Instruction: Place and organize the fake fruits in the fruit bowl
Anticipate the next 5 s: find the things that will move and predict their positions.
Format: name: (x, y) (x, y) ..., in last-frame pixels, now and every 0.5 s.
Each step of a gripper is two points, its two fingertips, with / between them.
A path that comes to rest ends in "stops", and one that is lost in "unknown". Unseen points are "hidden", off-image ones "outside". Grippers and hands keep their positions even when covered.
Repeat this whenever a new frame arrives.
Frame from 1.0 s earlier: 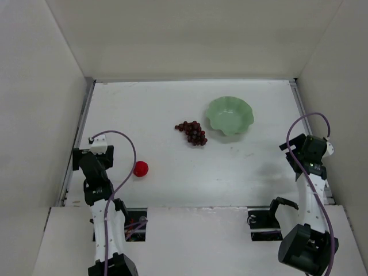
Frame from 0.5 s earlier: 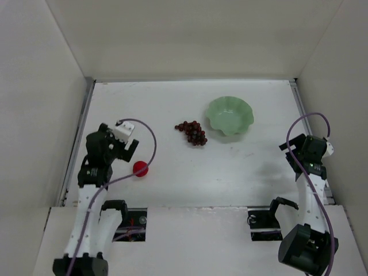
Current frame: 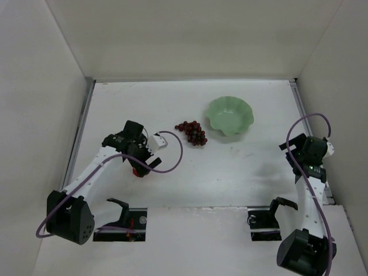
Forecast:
red apple: (140, 169) (140, 169) hidden (222, 109) (231, 112) (231, 114) (231, 114) (231, 114) (231, 115) hidden (236, 123)
bunch of dark red grapes: (193, 133) (193, 133) (193, 133) (193, 133) (193, 133) hidden hidden hidden (231, 93) (232, 106) (229, 109)
robot's left gripper: (138, 156)/(148, 173) (138, 164)/(145, 175) (172, 121)/(179, 134) (221, 105)/(229, 121) (204, 87)/(210, 108) (199, 127)/(191, 145) (203, 136)/(200, 142) (195, 108)/(195, 113) (233, 87)/(234, 92) (235, 87)/(235, 108) (194, 89)/(201, 112)
robot's right gripper: (283, 145)/(294, 162) (282, 144)/(292, 161) (281, 143)/(292, 160) (280, 143)/(291, 160) (279, 143)/(290, 159) (275, 142)/(286, 158) stops

